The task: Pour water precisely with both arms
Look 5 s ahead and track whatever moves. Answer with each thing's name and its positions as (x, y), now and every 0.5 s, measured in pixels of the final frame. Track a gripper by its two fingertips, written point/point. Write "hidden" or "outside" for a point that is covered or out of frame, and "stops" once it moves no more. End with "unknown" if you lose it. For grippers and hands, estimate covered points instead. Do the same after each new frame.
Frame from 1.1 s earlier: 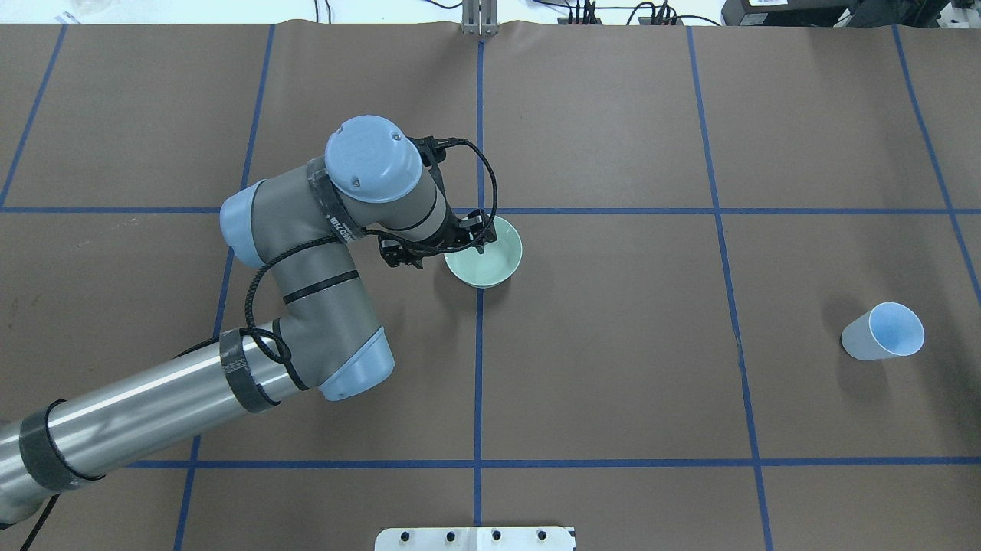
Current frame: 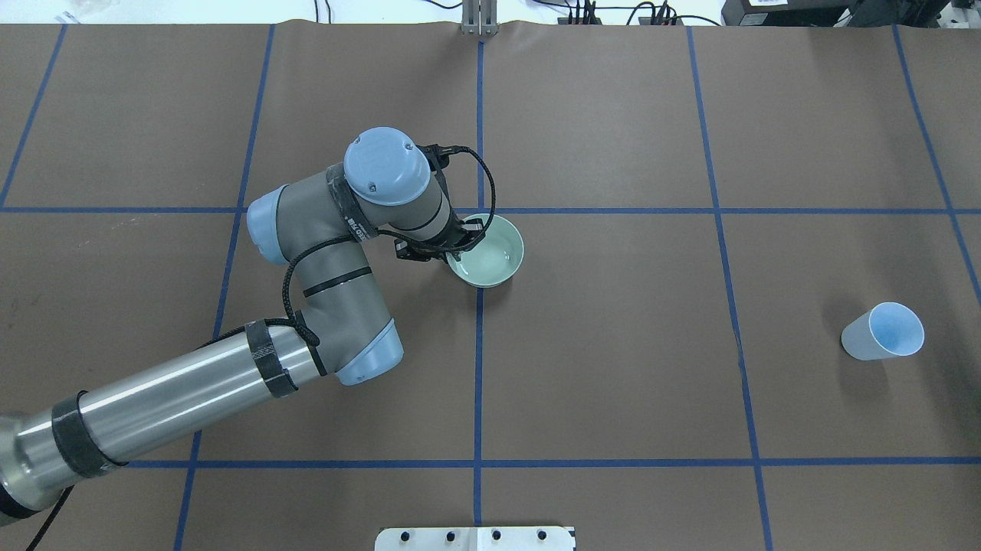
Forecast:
pale green bowl: (484, 251) (437, 231) (374, 215) (214, 238) (167, 266) (156, 276) (150, 280) (144, 285) stops
robot's left gripper: (444, 255)/(459, 251) (442, 236)/(444, 236) (326, 219)/(328, 218) (172, 241)/(173, 241) (133, 269)/(135, 269) (119, 281)/(121, 281) (93, 281)/(116, 282) outside/(43, 239) outside outside outside

